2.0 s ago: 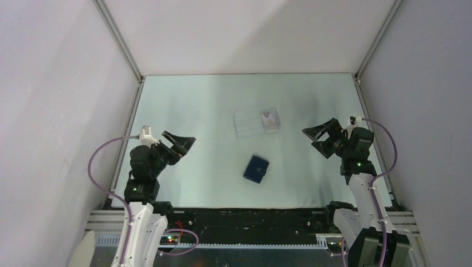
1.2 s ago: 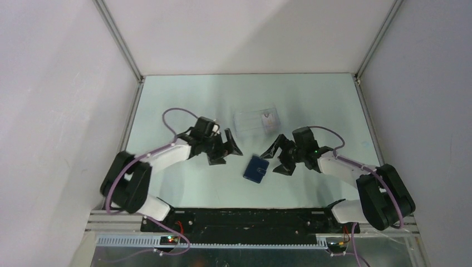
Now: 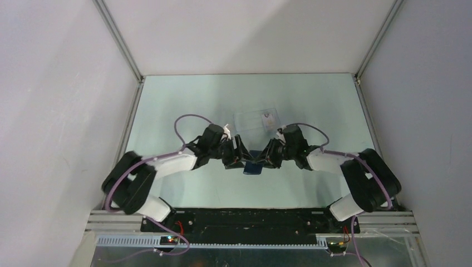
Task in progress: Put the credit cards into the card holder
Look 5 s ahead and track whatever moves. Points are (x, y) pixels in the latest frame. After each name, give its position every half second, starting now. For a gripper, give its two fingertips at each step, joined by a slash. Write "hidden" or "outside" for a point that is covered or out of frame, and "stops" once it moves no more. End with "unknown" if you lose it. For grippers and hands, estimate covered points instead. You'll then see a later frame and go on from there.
dark blue card holder: (254, 162) (260, 137) (250, 139) (243, 142) (236, 147) (231, 153) (229, 156) (228, 152) stops
robot's left gripper: (245, 165)/(254, 160) (236, 149)/(244, 145) (242, 146)/(247, 146) (243, 145)/(243, 145) (233, 150)/(233, 150) (232, 159)/(232, 159) (228, 162)/(228, 162) (227, 156)/(227, 156) stops
robot's right gripper: (253, 162)/(255, 163) (258, 137)/(259, 139) (248, 139)/(248, 140) (245, 134)/(250, 140) (251, 133)/(265, 135) (231, 151)/(243, 150) (232, 157)/(241, 155) (252, 149)/(258, 148) (255, 141)/(267, 141) (234, 151)/(245, 149) (240, 148)/(245, 147)

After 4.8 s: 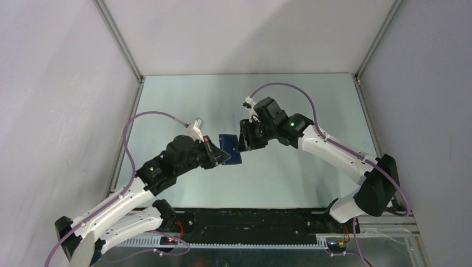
dark blue card holder: (230, 149) (230, 149) (234, 151) (240, 159) (241, 169) (251, 174) (257, 170) (262, 170) (259, 171) stops
robot's left gripper: (230, 155)/(230, 155) (229, 155)/(229, 155) (228, 156)/(229, 156) (221, 157)/(237, 153) (225, 161)/(241, 158) (231, 168)/(242, 165) (242, 172)/(245, 171) (248, 172)/(251, 171) (252, 172)/(253, 172) stops
robot's right gripper: (237, 150)/(244, 148) (241, 148)/(243, 148) (243, 147)/(243, 147) (248, 143)/(248, 143) (250, 162)/(250, 162) (269, 162)/(269, 162) (280, 164)/(280, 164) (286, 166)/(286, 166) (275, 153)/(289, 153) (257, 163)/(258, 163) (251, 175)/(251, 175)

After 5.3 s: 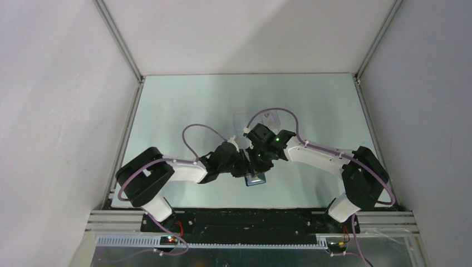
dark blue card holder: (256, 171) (261, 169) (265, 165) (266, 164) (266, 164) (265, 166) (266, 165) (267, 167) (268, 168) stops
robot's left gripper: (255, 171)/(257, 171) (258, 169)/(263, 167) (254, 168)/(261, 165) (259, 166)/(265, 163) (265, 161)/(272, 158) (269, 157)/(277, 152) (269, 158)/(276, 153) (262, 162)/(268, 159) (265, 169)/(265, 169) (264, 169)/(264, 169) (252, 171)/(264, 170)
robot's right gripper: (253, 175)/(253, 175) (268, 167)/(268, 167) (278, 165)/(278, 165) (278, 167)/(278, 167) (277, 164)/(278, 164) (277, 158)/(281, 158) (279, 165)/(279, 165) (279, 164)/(279, 164) (276, 162)/(276, 162) stops

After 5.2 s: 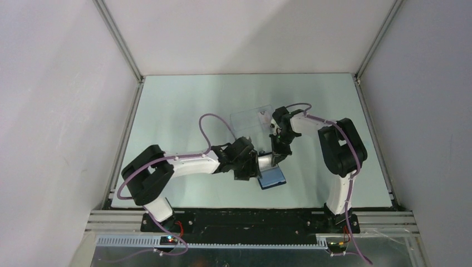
dark blue card holder: (271, 170) (274, 178) (275, 180) (277, 181) (279, 181) stops
clear plastic tray: (253, 121) (253, 121) (253, 121) (253, 121) (253, 121) (253, 121) (253, 121) (253, 121) (250, 125) (244, 133) (237, 145)
white credit cards: (265, 118) (265, 118) (265, 118) (265, 118) (265, 118) (265, 118) (265, 118) (265, 118) (263, 123) (257, 133) (251, 145)
robot's left gripper: (250, 179)/(261, 177) (260, 177)/(267, 176) (273, 167)/(276, 167) (267, 174)/(270, 174) (268, 185)/(268, 185) (268, 183)/(268, 183) (252, 161)/(263, 161) (225, 133)/(237, 129) (226, 128)/(235, 125) (223, 136)/(224, 136) (212, 154)/(212, 154)
robot's right gripper: (274, 165)/(274, 165) (279, 175)/(279, 175) (278, 182)/(278, 182) (276, 178)/(276, 178) (284, 179)/(284, 179) stops

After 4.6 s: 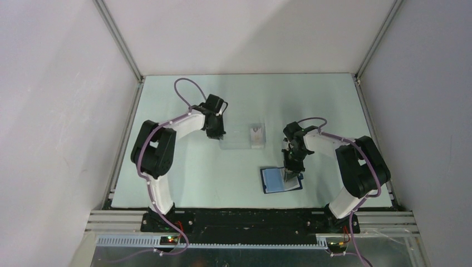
clear plastic tray: (243, 136) (235, 147) (232, 153) stops
white credit cards: (257, 136) (250, 147) (246, 153) stops
robot's left gripper: (222, 139)/(222, 139) (210, 155)/(210, 155) (205, 143)/(218, 142) (225, 148)/(235, 147) (234, 150)/(244, 149) (234, 151)/(244, 150) (237, 152)/(246, 150) (239, 151)/(246, 150) (239, 156)/(244, 155) stops
robot's right gripper: (286, 180)/(286, 180) (285, 181)/(285, 181) (283, 177)/(284, 177) (281, 170)/(282, 170) (293, 178)/(293, 178) (291, 180)/(291, 180) (280, 172)/(283, 172) (268, 165)/(272, 166) (264, 162)/(267, 163) (261, 161)/(264, 162) (260, 161)/(263, 162)

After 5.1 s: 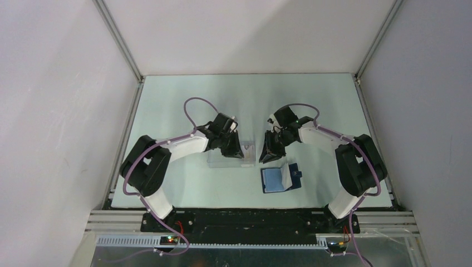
robot's right gripper: (260, 161)/(262, 162) (260, 162)/(262, 162) (271, 172)/(272, 172) (283, 176)/(283, 176) (287, 182)/(287, 182) (286, 182)/(286, 182) stops

